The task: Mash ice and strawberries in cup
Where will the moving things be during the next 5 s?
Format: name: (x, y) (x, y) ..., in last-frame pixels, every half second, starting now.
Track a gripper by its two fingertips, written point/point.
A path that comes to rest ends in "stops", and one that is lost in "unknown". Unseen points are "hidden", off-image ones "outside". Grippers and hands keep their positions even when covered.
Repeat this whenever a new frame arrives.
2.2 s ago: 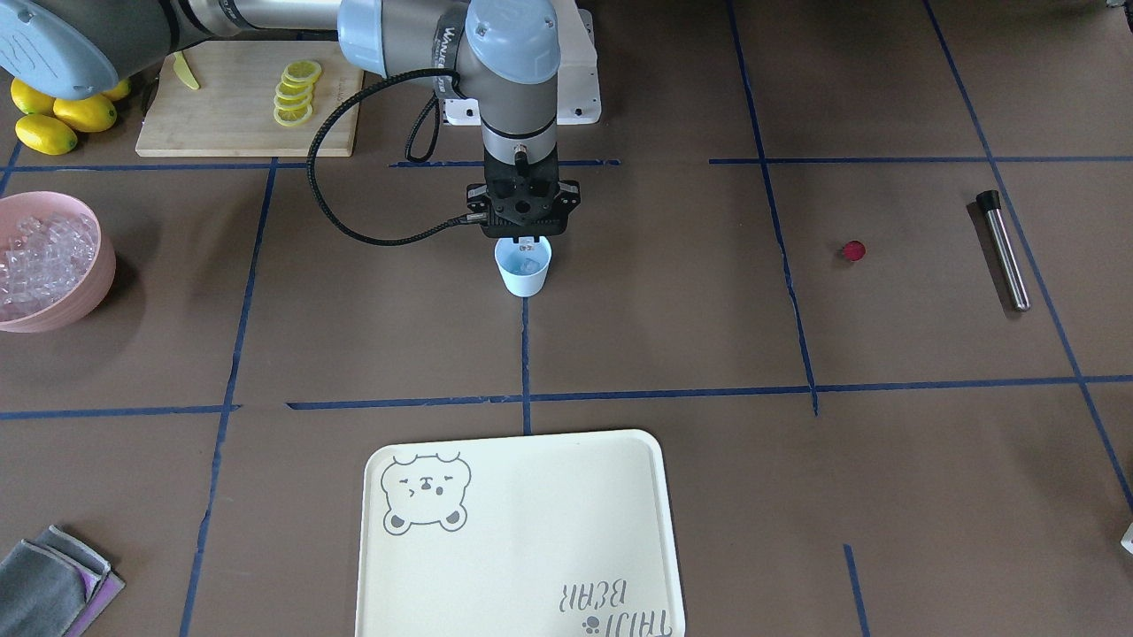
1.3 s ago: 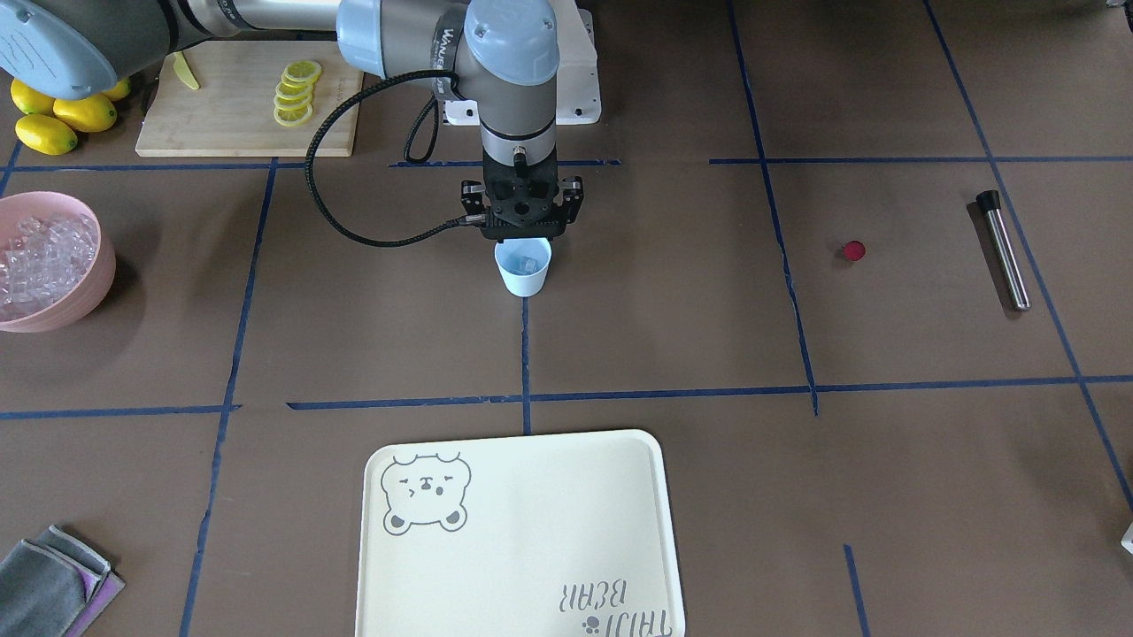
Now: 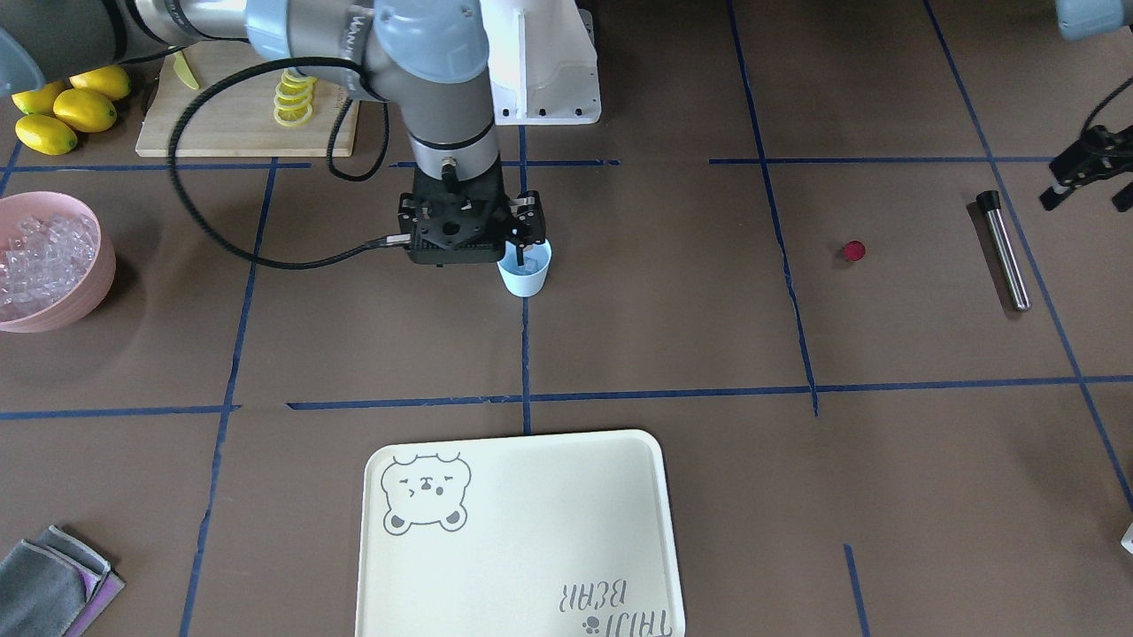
red strawberry: (853, 251) (853, 251) (853, 251) (853, 251) (853, 251) (851, 245) (848, 237) (844, 228) (762, 219) (682, 224) (602, 232)
robot's left gripper: (1112, 208)/(1045, 206) (958, 204)/(896, 208) (906, 232)/(850, 236) (890, 245)/(836, 249) (881, 245)/(830, 250) (870, 250)/(836, 253) (862, 251)/(844, 252) (850, 230)/(831, 231) (776, 221)/(755, 223) (635, 223)/(613, 227) (541, 236)/(519, 241)
robot's right gripper: (517, 264)/(444, 266) (343, 290)/(261, 300) (130, 299)/(37, 318) (55, 293)/outside (53, 291)/outside (54, 291)/outside (54, 291)/outside (50, 289)/outside outside outside outside

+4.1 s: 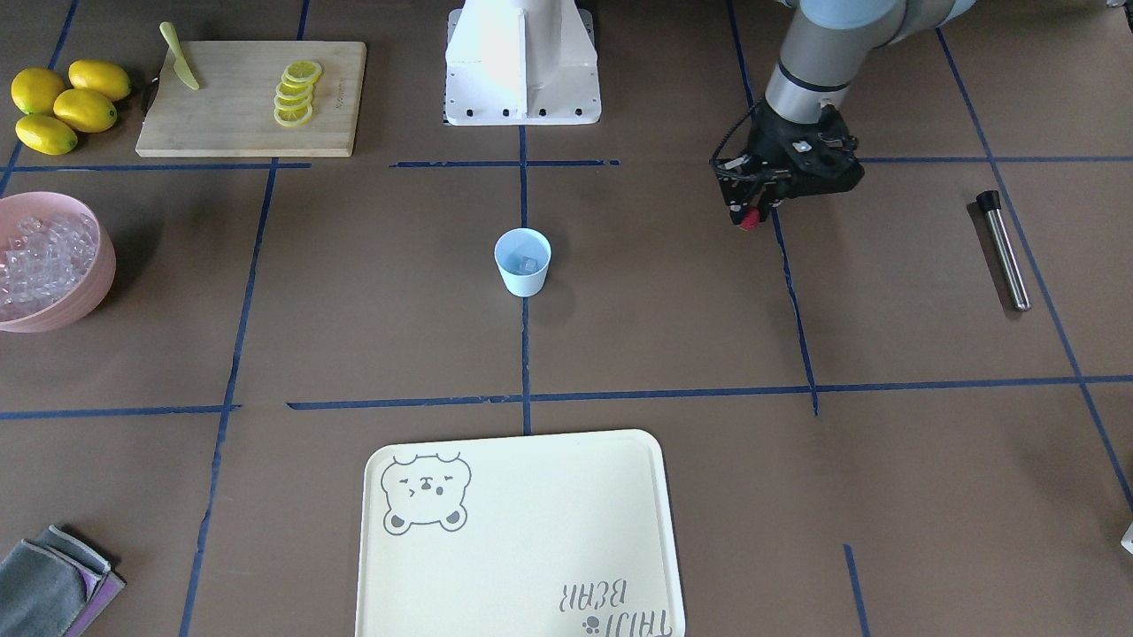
red strawberry: (751, 218) (671, 225) (591, 233) (526, 241) (528, 254) (529, 267) stops
robot's left gripper: (760, 219)/(739, 221) (615, 227)/(593, 231) (536, 236)/(515, 240) (529, 236)/(507, 240) (533, 234)/(504, 240) (548, 229)/(495, 238) (631, 221)/(565, 225) (754, 226)/(686, 225) (919, 225)/(850, 220) (1031, 219)/(965, 215) (1056, 253)/(997, 248)

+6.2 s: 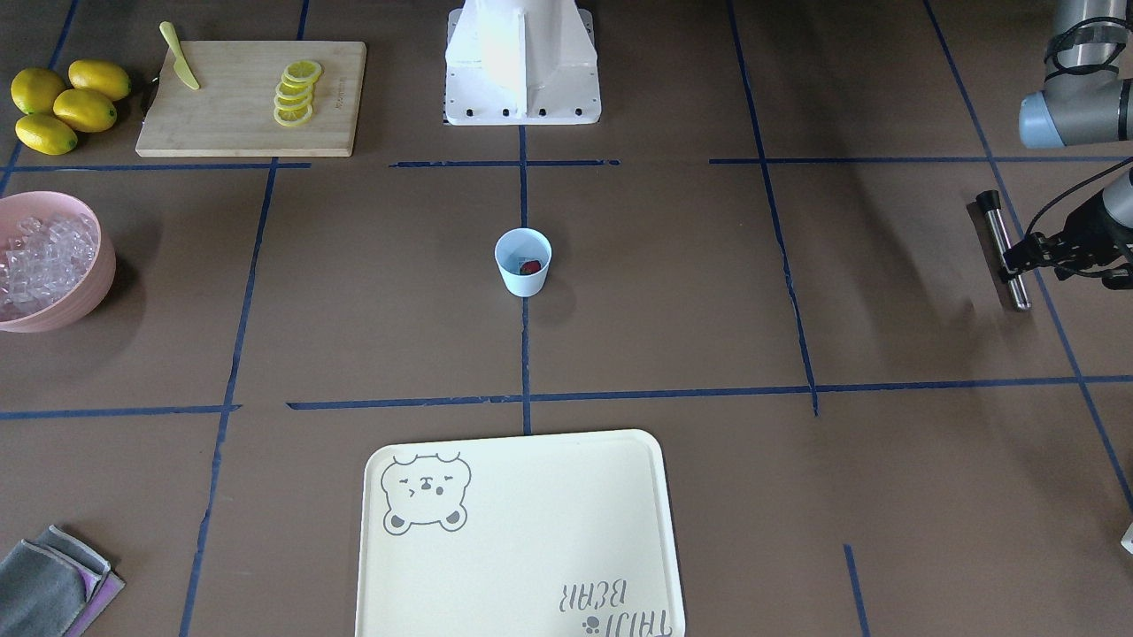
steel muddler with black tip: (1004, 250) (1004, 250) (1004, 250) (1004, 250) (1004, 251) (991, 243) (961, 242) (894, 254) (740, 239) (681, 233) (638, 228)
robot's left gripper: (1053, 277)/(1001, 279) (1038, 281)/(985, 281) (1033, 278)/(981, 278) (1035, 279)/(985, 279) (1022, 284)/(999, 284) (1013, 279)/(997, 279) (981, 276)/(962, 273) (920, 309)/(897, 302) (745, 298)/(721, 288) (676, 246)/(653, 228) (640, 219)/(620, 198)

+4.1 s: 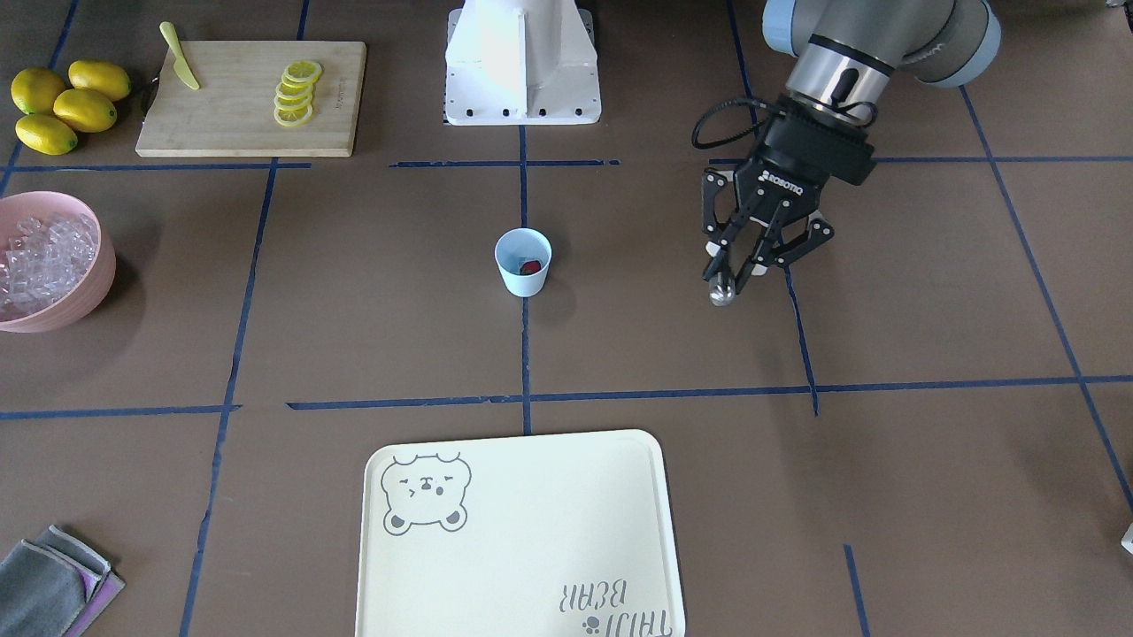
steel muddler with black tip: (719, 237) (675, 232) (632, 227) (597, 224) (601, 227) (578, 223) (547, 216) (524, 213) (524, 221) stops
robot's left gripper: (728, 292)/(705, 280) (667, 239)/(644, 221) (638, 223)/(618, 201) (612, 229)/(593, 209) (618, 224)/(595, 207) (579, 201)/(557, 188) (546, 191)/(524, 178) (528, 206)/(507, 193) (530, 218)/(510, 206) (528, 226)/(509, 214) (529, 233)/(509, 221)

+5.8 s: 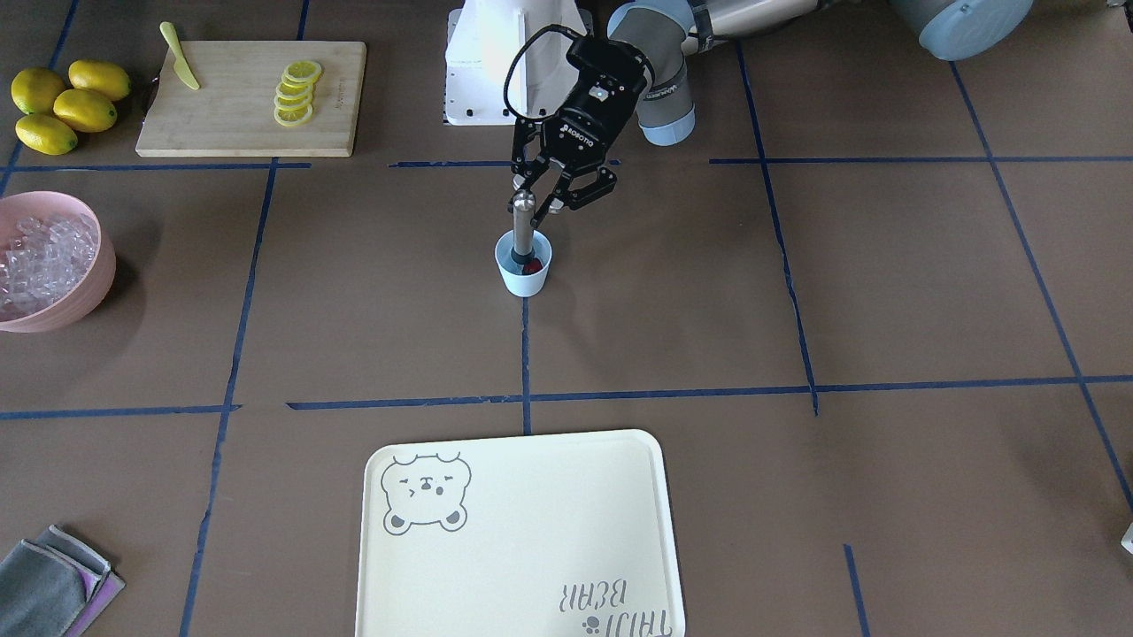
steel muddler with black tip: (522, 230) (525, 208) (591, 218) (666, 233) (728, 243) (781, 249) (889, 226) (956, 218) (985, 224) (1007, 242) (1022, 265)
robot's left gripper: (528, 225)/(508, 212) (532, 199)/(511, 183) (573, 211)/(549, 192) (697, 247)/(673, 227) (775, 277)/(755, 263) (858, 281)/(839, 276) (947, 252)/(931, 252) (983, 260)/(966, 260) (1005, 263)/(988, 262) (1025, 278)/(1007, 278) (1036, 303)/(1018, 303)

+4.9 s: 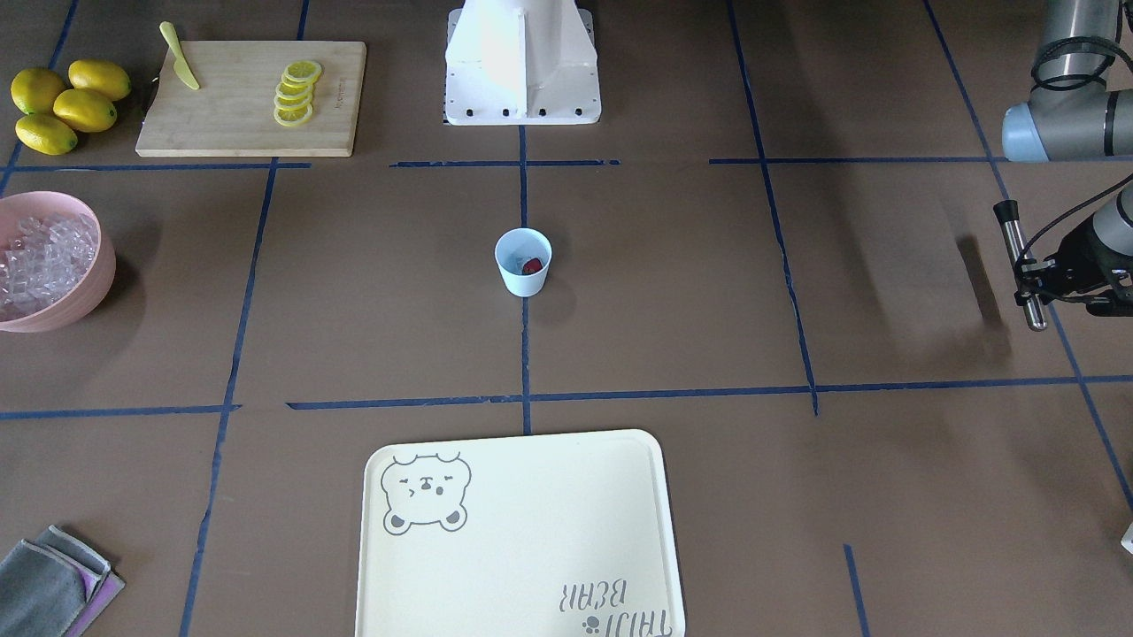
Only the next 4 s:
steel muddler with black tip: (1022, 264) (1027, 269) (1033, 275) (1030, 281) (1020, 287) stops
robot's left gripper: (1035, 301)/(1017, 301) (1048, 309)/(1029, 309) (1052, 314)/(1033, 314) (1053, 315)/(1031, 315) (1078, 311)/(1016, 311) (1108, 309)/(1042, 308) outside outside outside

